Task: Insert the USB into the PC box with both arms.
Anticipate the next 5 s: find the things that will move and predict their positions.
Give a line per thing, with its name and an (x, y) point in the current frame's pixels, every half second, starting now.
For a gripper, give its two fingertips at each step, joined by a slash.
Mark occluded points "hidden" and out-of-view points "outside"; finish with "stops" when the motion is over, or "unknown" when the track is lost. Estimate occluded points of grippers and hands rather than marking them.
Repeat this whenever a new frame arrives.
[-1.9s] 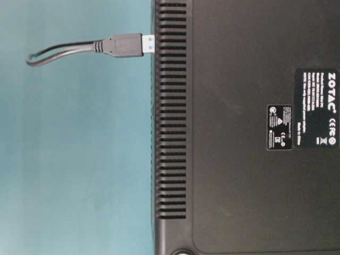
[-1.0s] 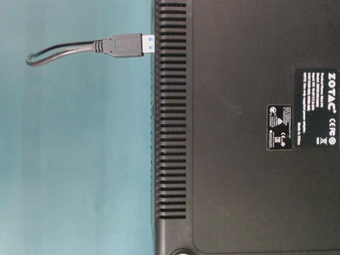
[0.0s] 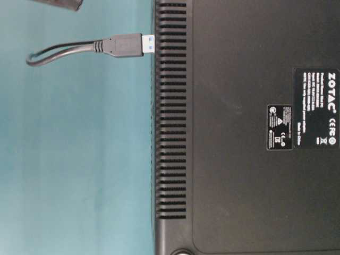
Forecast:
black USB cable plug: (126, 45) (126, 45) (126, 45) (126, 45) (126, 45) (126, 45) (115, 47) (91, 70) (107, 105) (116, 109) (121, 112)
black robot gripper: (78, 6)/(79, 2) (104, 25)/(108, 19) (101, 43)/(111, 35) (105, 50)/(113, 44) (110, 54)/(114, 51) (113, 55)/(115, 55) (101, 57)/(103, 55) (79, 77)/(80, 75) (95, 111)/(98, 108) (105, 116)/(107, 112) (110, 120)/(112, 116)

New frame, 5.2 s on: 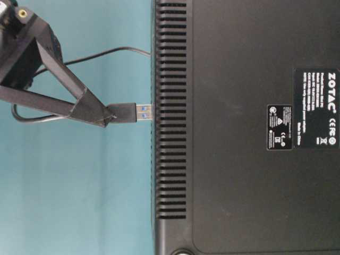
black USB cable plug: (121, 113) (121, 115) (122, 114) (122, 112) (123, 110) (123, 112) (125, 109) (126, 111) (126, 113) (128, 114) (132, 114)
black robot gripper: (110, 121)/(112, 116) (109, 124)/(112, 119) (109, 122)/(112, 117) (111, 118)/(113, 114) (113, 114)/(115, 111) (115, 116)/(117, 113) (120, 113)/(121, 110) (121, 117)/(122, 113) (122, 120)/(123, 116) (125, 121)/(126, 117) (130, 121)/(131, 117)

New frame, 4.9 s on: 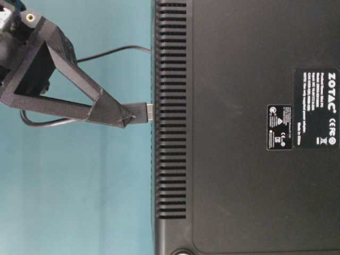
black robot gripper: (130, 121)/(131, 117) (131, 121)/(132, 117) (128, 121)/(129, 117) (112, 118)/(116, 113) (97, 115)/(103, 110) (96, 124)/(99, 118) (95, 123)/(99, 117) (96, 123)/(101, 117) stops

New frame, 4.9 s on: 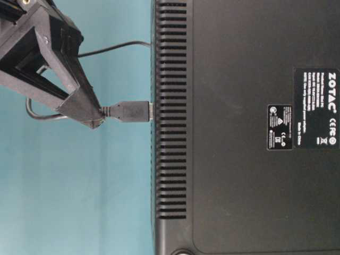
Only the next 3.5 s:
black robot gripper: (98, 124)/(103, 118) (98, 125)/(103, 118) (100, 126)/(105, 120) (100, 125)/(105, 119) (100, 124)/(105, 118) (98, 119)/(105, 114) (87, 100)/(102, 98) (81, 89)/(100, 89)

